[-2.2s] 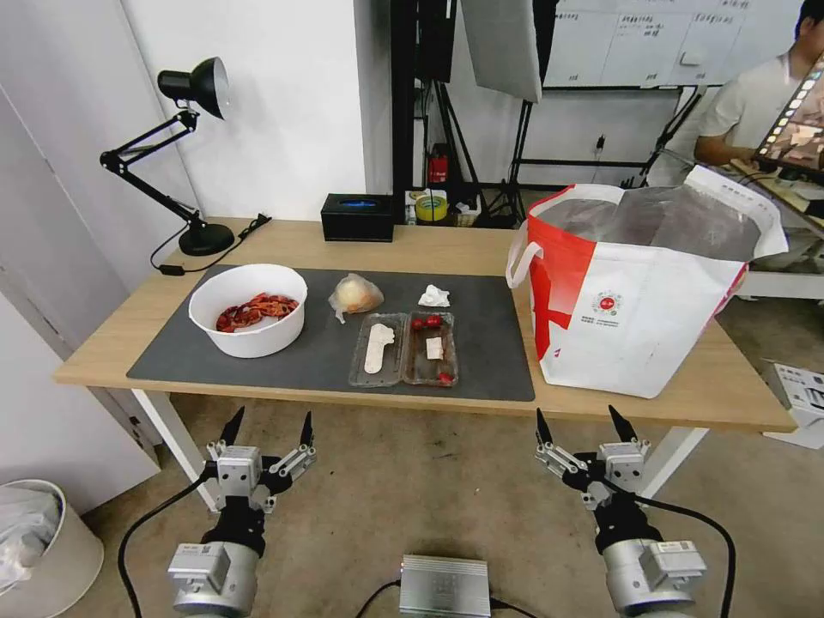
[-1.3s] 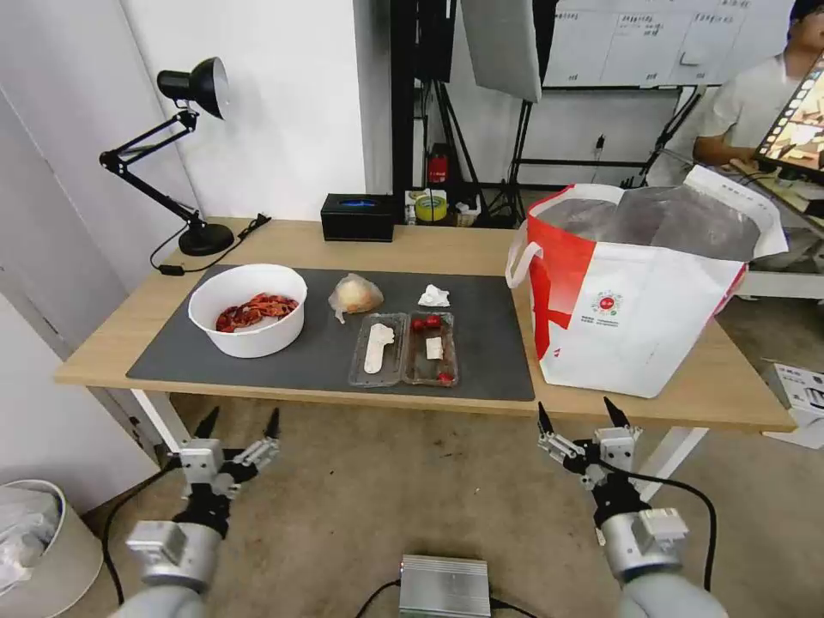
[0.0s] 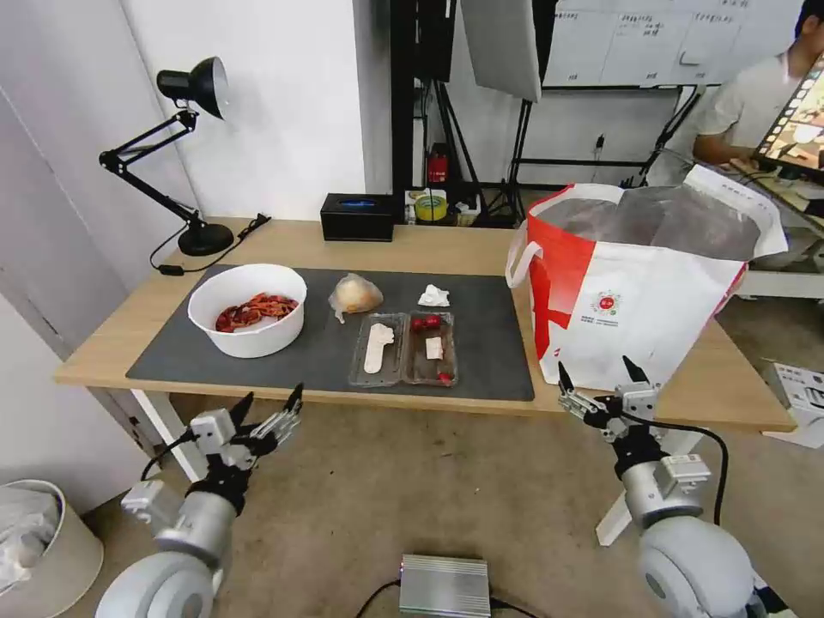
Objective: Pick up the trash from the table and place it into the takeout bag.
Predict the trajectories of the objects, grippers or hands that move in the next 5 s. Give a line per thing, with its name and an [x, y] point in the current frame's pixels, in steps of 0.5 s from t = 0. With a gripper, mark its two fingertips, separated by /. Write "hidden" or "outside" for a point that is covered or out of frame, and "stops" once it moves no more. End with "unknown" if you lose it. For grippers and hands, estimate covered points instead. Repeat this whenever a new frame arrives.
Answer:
clear plastic clamshell container: [404, 349] [404, 349] [404, 349] [404, 349] [404, 349] [404, 349] [404, 348] [407, 344] [418, 341] [430, 344] [430, 345]
robot's left gripper: [250, 396]/[301, 387] [312, 405]/[345, 370] [345, 406]/[375, 369] [371, 394]/[397, 354] [390, 391]/[413, 351] [391, 392]/[416, 354] [371, 387]/[395, 350] [359, 363]/[384, 326] [390, 340]/[418, 306] [397, 335]/[430, 322] [399, 332]/[412, 334]
robot's right gripper: [625, 361]/[561, 366] [612, 359]/[549, 366] [618, 361]/[554, 366] [630, 364]/[564, 368] [638, 369]/[573, 372] [643, 374]/[578, 376] [641, 379]/[577, 381] [634, 380]/[571, 382] [635, 382]/[572, 382] [611, 382]/[551, 380] [591, 360]/[536, 351]

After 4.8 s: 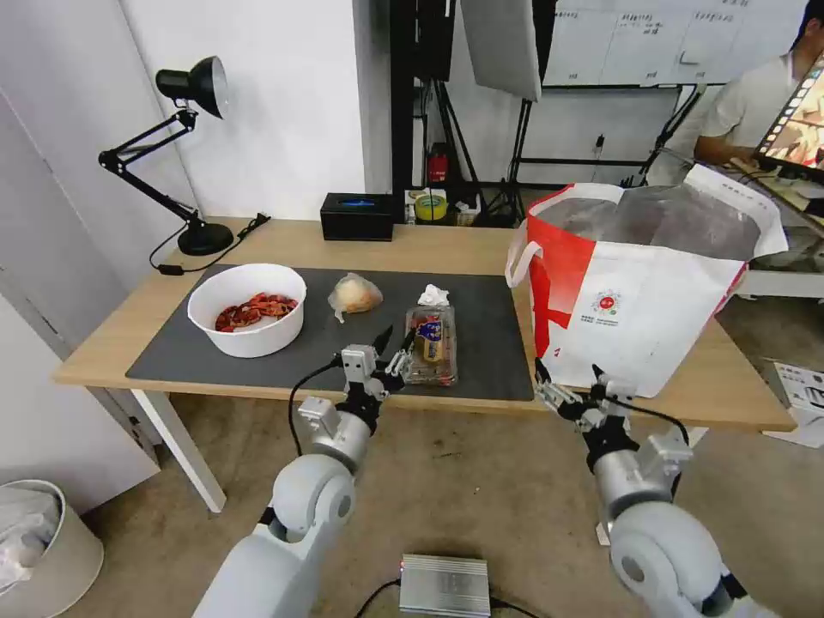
clear plastic clamshell container: [430, 345] [430, 345] [430, 345] [430, 345] [430, 345] [430, 345] [430, 345] [429, 345] [430, 345] [438, 338] [457, 309]
robot's left gripper: [393, 330]/[413, 332] [415, 338]/[415, 338] [422, 351]/[422, 351] [428, 356]/[428, 356] [430, 365]/[431, 365] [432, 364]/[432, 365] [430, 364]/[430, 364] [428, 365]/[428, 365] [407, 345]/[418, 350] [323, 350]/[362, 356] [273, 358]/[329, 361]
robot's right gripper: [594, 366]/[537, 358] [567, 357]/[515, 347] [524, 337]/[479, 322] [493, 339]/[453, 321] [477, 343]/[439, 322] [467, 348]/[431, 326] [452, 350]/[425, 333] [442, 348]/[434, 343] [440, 343]/[440, 343] [447, 333]/[447, 333] [463, 302]/[463, 301]

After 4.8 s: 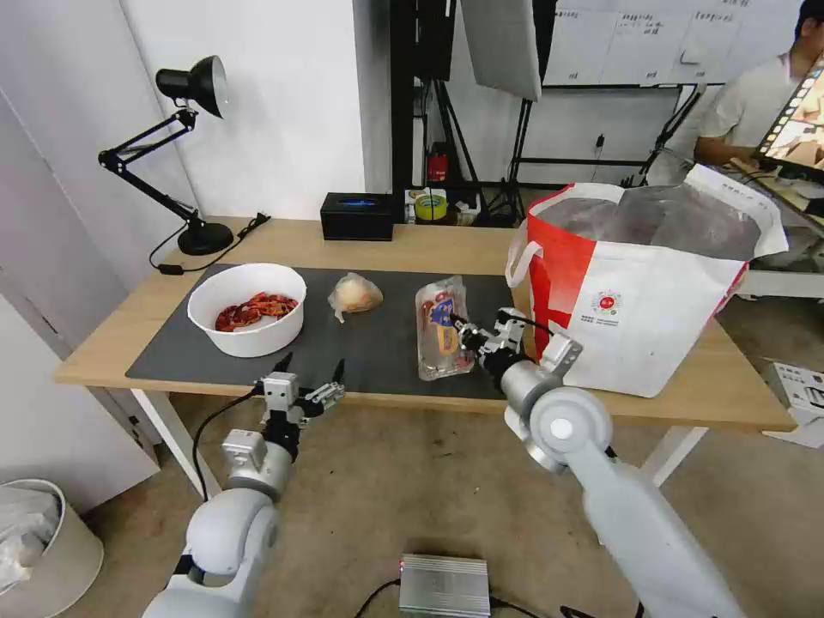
clear plastic clamshell container: [444, 328] [477, 280] [526, 229] [598, 187] [645, 176] [647, 203] [649, 219] hidden hidden hidden hidden
robot's left gripper: [288, 356]/[343, 361] [262, 361]/[319, 363] [241, 368]/[300, 368] [242, 376]/[300, 376] [251, 379]/[308, 379] [249, 377]/[306, 378] [248, 378]/[305, 378] [245, 378]/[303, 378] [237, 375]/[296, 373] [232, 375]/[292, 372] [229, 381]/[289, 377]
robot's right gripper: [452, 317]/[452, 317] [489, 277]/[489, 277] [537, 208]/[537, 208] [617, 172]/[617, 172] [671, 167]/[671, 167] [669, 201]/[669, 201] [671, 217]/[667, 203] [680, 212]/[674, 168] [642, 192]/[608, 159] [585, 259]/[532, 251] [571, 309]/[512, 312]

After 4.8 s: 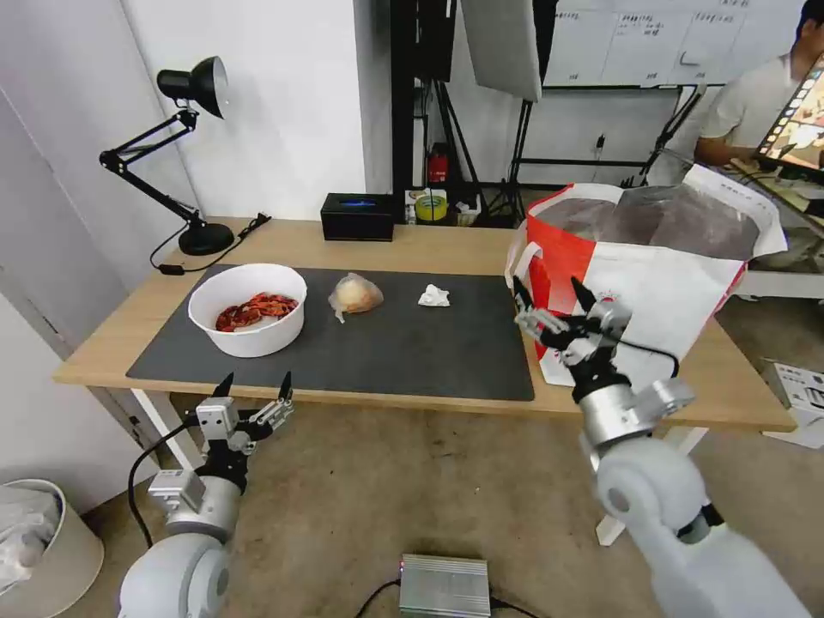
robot's left gripper: [230, 378]/[290, 375] [228, 383]/[289, 379] [225, 388]/[287, 385] [236, 392]/[295, 391] [236, 395]/[295, 393] [243, 397]/[302, 395] [247, 397]/[306, 396] [250, 400]/[308, 399] stops
robot's right gripper: [570, 286]/[514, 286] [584, 327]/[524, 329] [574, 378]/[515, 380] [562, 392]/[504, 395] [556, 389]/[499, 392] [519, 335]/[463, 341] [489, 277]/[436, 283] [459, 252]/[411, 254] [452, 278]/[408, 276] [453, 284]/[410, 285] [459, 297]/[423, 298]

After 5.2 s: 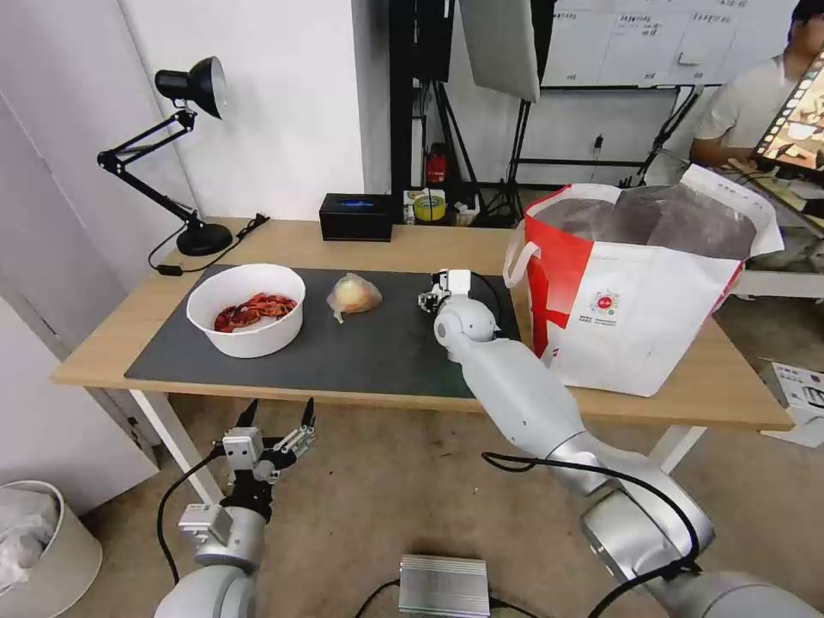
crumpled white tissue: [434, 296] [440, 295] [445, 295] [481, 293] [531, 275] [645, 193] [734, 125] [669, 179] [663, 197] hidden hidden
robot's left gripper: [254, 403]/[312, 400] [259, 405]/[317, 402] [259, 404]/[317, 402] [252, 406]/[310, 403] [254, 402]/[311, 402] [256, 400]/[313, 401] [267, 400]/[322, 402] [271, 397]/[326, 398] stops
robot's right gripper: [455, 298]/[427, 298] [443, 302]/[439, 302] [441, 294]/[441, 294] [446, 301]/[446, 301] [512, 297]/[512, 297] [594, 217]/[594, 217] [709, 131]/[709, 131] [656, 188]/[656, 188] [661, 208]/[645, 203] [680, 214]/[631, 200] [689, 175]/[633, 158]

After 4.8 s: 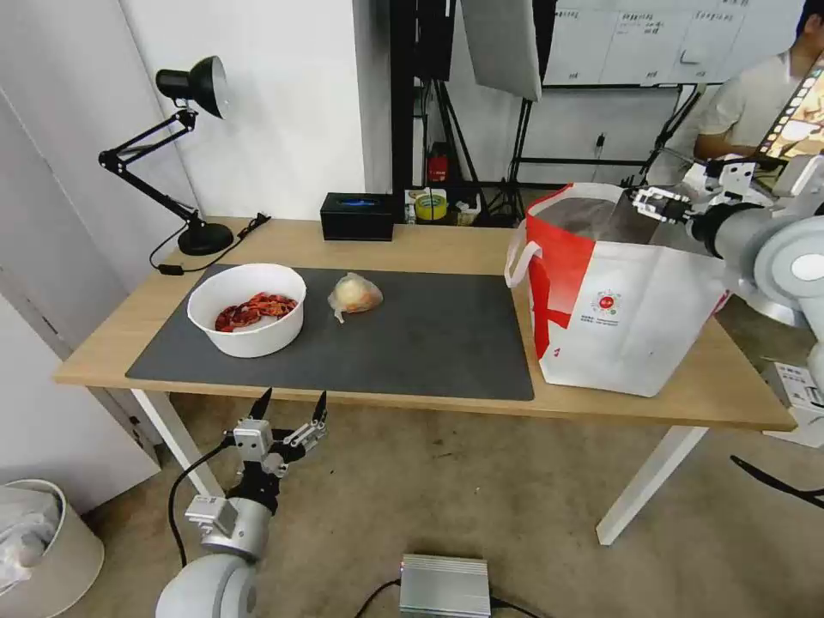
robot's left gripper: [269, 392]/[325, 394] [265, 392]/[322, 393] [252, 393]/[310, 392] [245, 394]/[303, 392] [242, 394]/[301, 392] [246, 395]/[305, 393] [248, 396]/[306, 395] [248, 400]/[307, 399] [247, 403]/[306, 401] stops
robot's right gripper: [687, 203]/[631, 187] [662, 159]/[604, 154] [608, 201]/[545, 213] [586, 312]/[527, 321] [587, 364]/[527, 370] [575, 391]/[515, 397] [573, 398]/[514, 404] [574, 403]/[515, 409] [554, 355]/[496, 363] [501, 299]/[447, 309] [448, 255]/[399, 268]

